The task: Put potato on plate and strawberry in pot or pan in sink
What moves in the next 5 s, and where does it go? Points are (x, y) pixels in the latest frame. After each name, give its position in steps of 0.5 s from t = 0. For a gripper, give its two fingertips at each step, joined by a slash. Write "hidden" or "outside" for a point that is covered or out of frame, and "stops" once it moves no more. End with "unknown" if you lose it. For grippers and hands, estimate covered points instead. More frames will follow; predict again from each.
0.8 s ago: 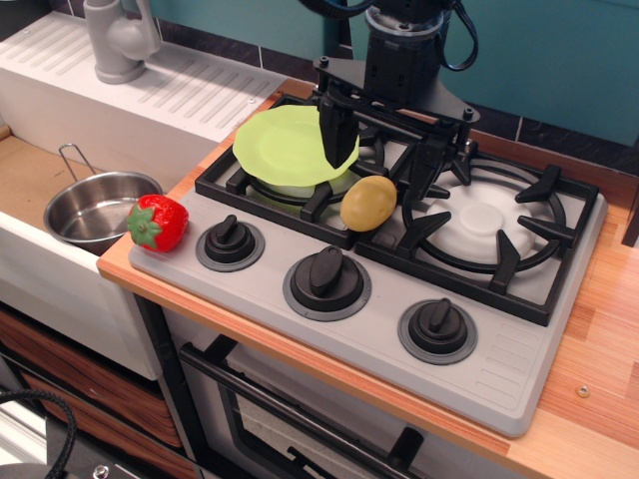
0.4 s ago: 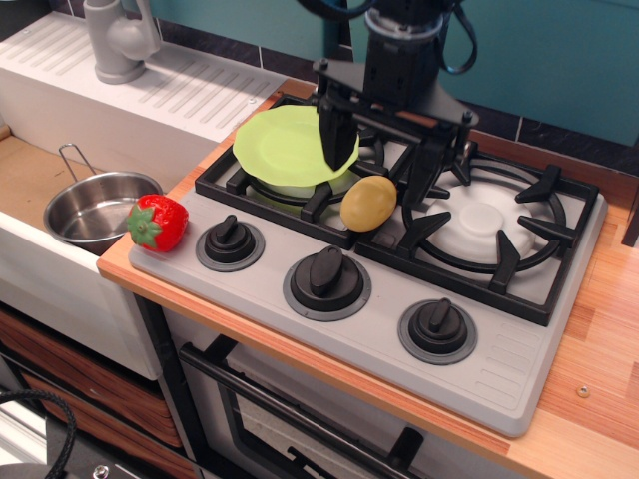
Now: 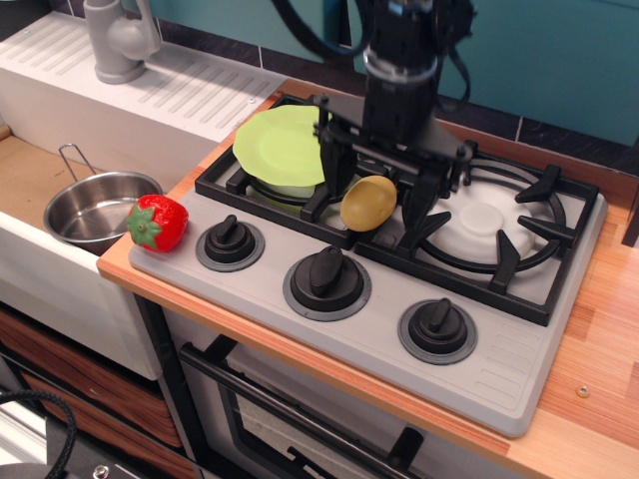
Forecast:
yellow potato: (368, 203) (385, 214) (379, 214) (373, 207) (381, 152) (348, 104) (316, 83) (297, 74) (301, 103) (312, 143) (324, 142)
black robot gripper: (335, 194)/(412, 226) (342, 209)/(413, 244) (343, 212)/(405, 242) (343, 207)/(400, 233) (350, 151)/(408, 178) (320, 103)/(372, 128) (290, 81)/(338, 106) (271, 71)/(318, 96) (272, 85)/(322, 114) (270, 93)/(328, 129) (267, 100)/(323, 137)

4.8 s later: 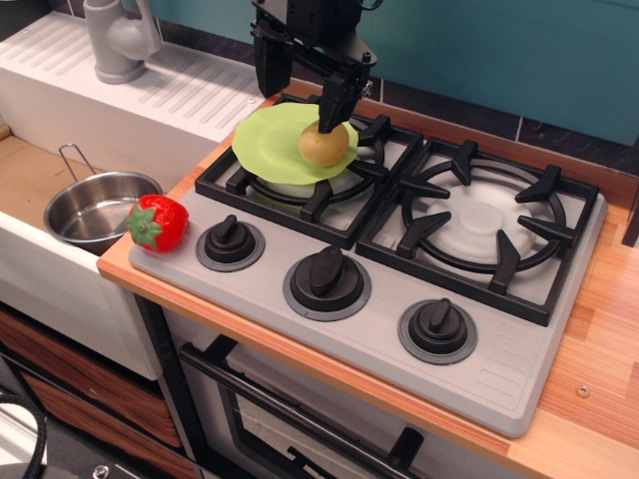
red toy strawberry: (158, 223) (158, 223) (158, 223) (158, 223) (158, 223) (156, 221) (152, 218) (149, 215) (131, 199) (102, 171) (104, 166)
black robot gripper: (270, 95)/(327, 131) (263, 107)/(317, 146) (221, 118)/(270, 163) (139, 131)/(181, 180) (103, 150)/(160, 197) (120, 177)/(176, 220) (116, 205)/(172, 242) (118, 212)/(168, 242) (107, 198)/(146, 224) (83, 169)/(112, 197) (86, 164)/(112, 192)

